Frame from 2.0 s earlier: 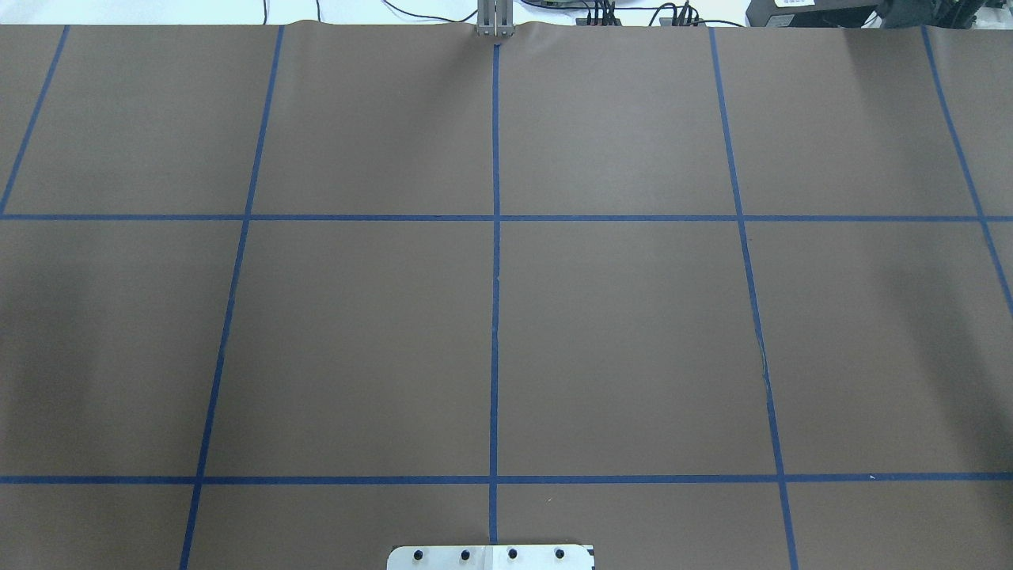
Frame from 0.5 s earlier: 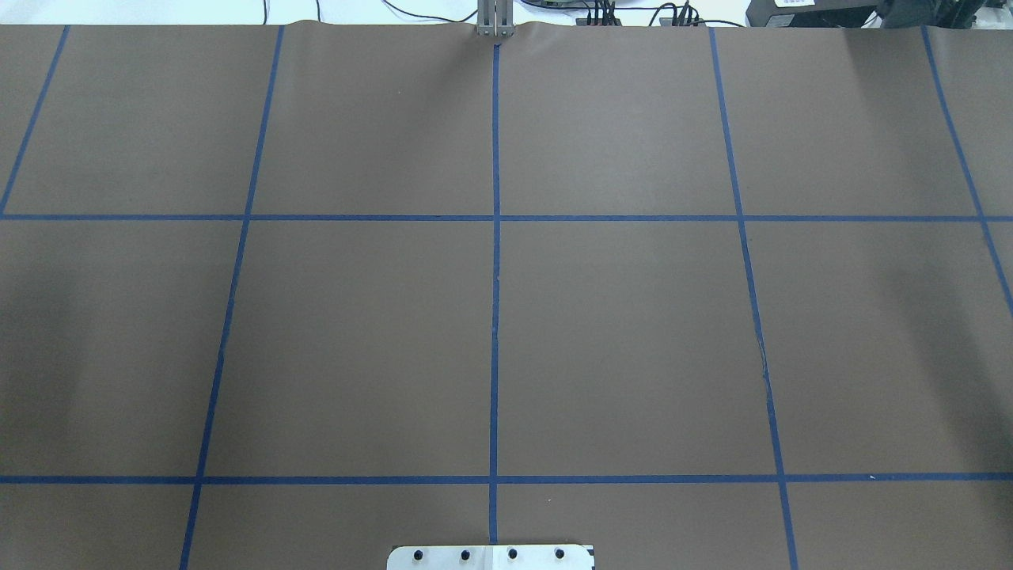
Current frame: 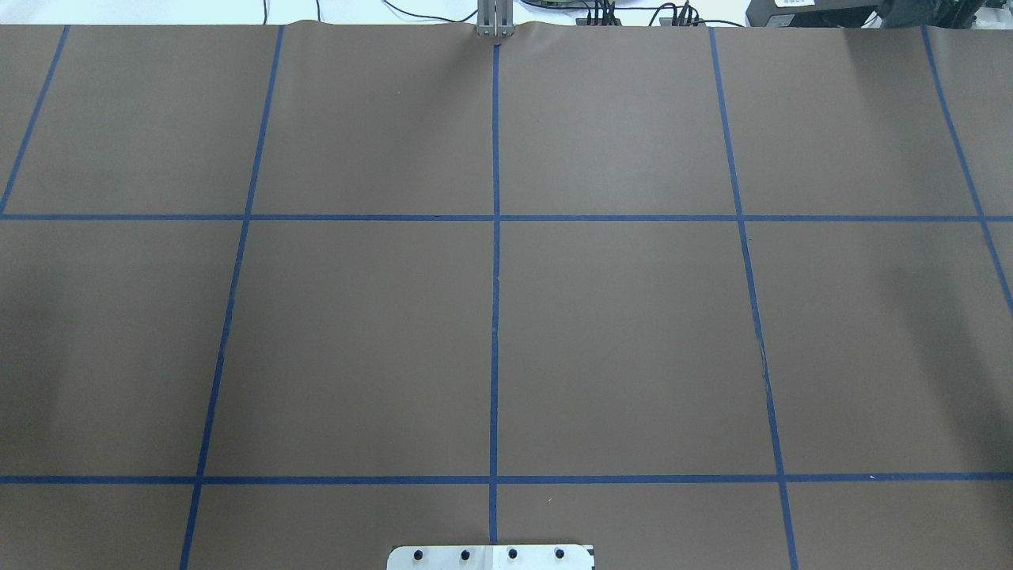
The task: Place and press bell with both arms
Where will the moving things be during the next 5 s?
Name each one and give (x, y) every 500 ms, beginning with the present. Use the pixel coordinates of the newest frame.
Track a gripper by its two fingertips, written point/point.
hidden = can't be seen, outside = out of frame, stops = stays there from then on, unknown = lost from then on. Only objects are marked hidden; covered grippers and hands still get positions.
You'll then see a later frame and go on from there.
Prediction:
light blue call bell: hidden hidden hidden hidden hidden (117, 299) (305, 265) (429, 252) (475, 255) (497, 260) (499, 260)
robot's left gripper: outside outside outside outside outside/(2, 423) (112, 322)/(155, 327) (309, 289)/(353, 289) (434, 274)/(474, 269) (477, 280)/(516, 275) (480, 279)/(526, 274) (471, 248)/(528, 240)

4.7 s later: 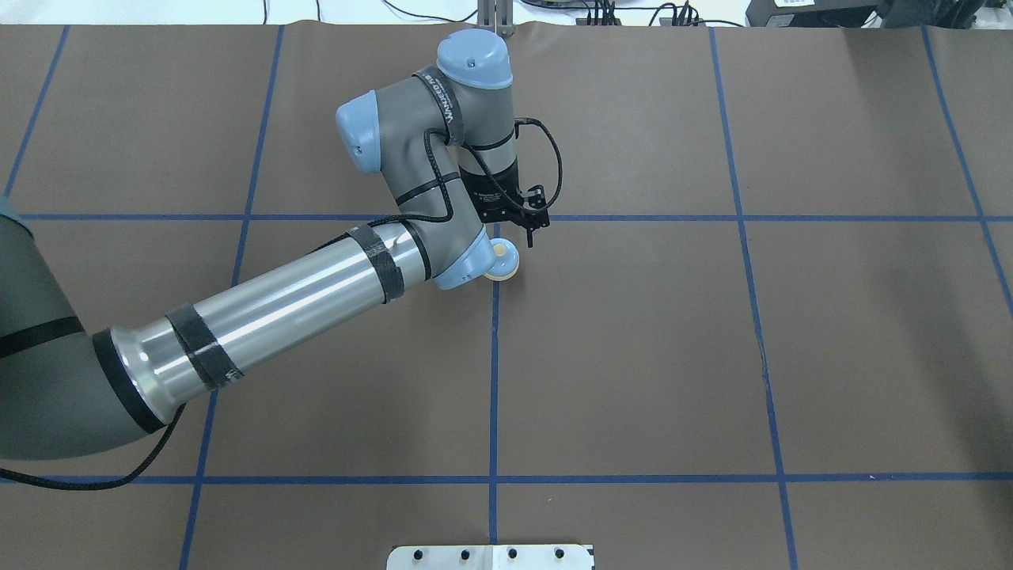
robot's left gripper: (479, 274)/(533, 267) (446, 223)/(505, 216) (286, 176)/(347, 179) (31, 173)/(90, 192) outside outside stops
robot's right gripper: outside outside (933, 159)/(988, 143) (809, 153)/(866, 143) (683, 176)/(744, 170) (583, 203)/(647, 195) (519, 240)/(551, 237) (505, 247)/(505, 247) stops

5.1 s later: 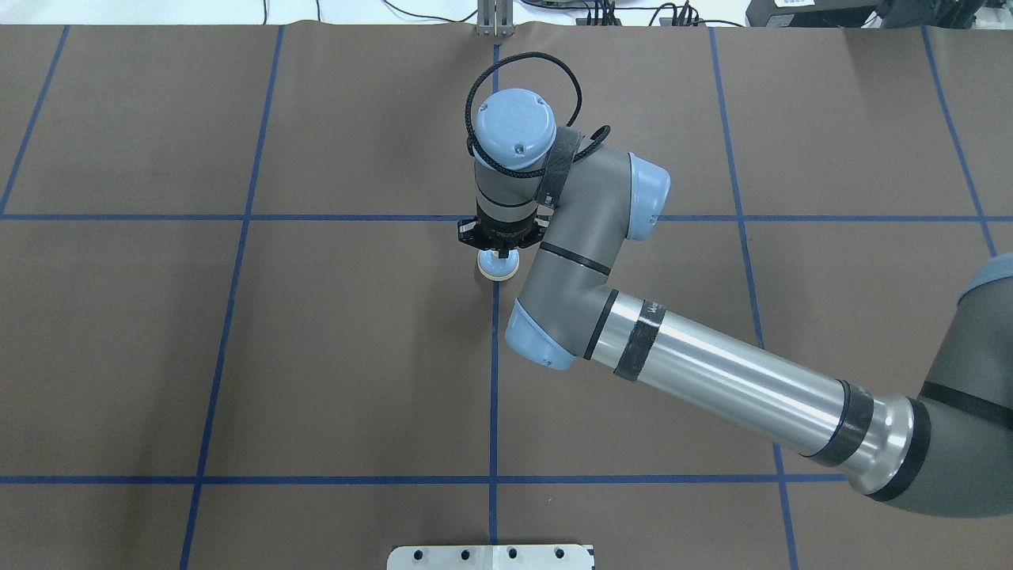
robot's right gripper: (502, 253)/(502, 253) (503, 254)/(503, 254) (495, 249)/(495, 249) (497, 222)/(507, 221) (543, 166)/(600, 164) (720, 113)/(777, 105) (956, 111)/(1011, 95) outside outside outside outside

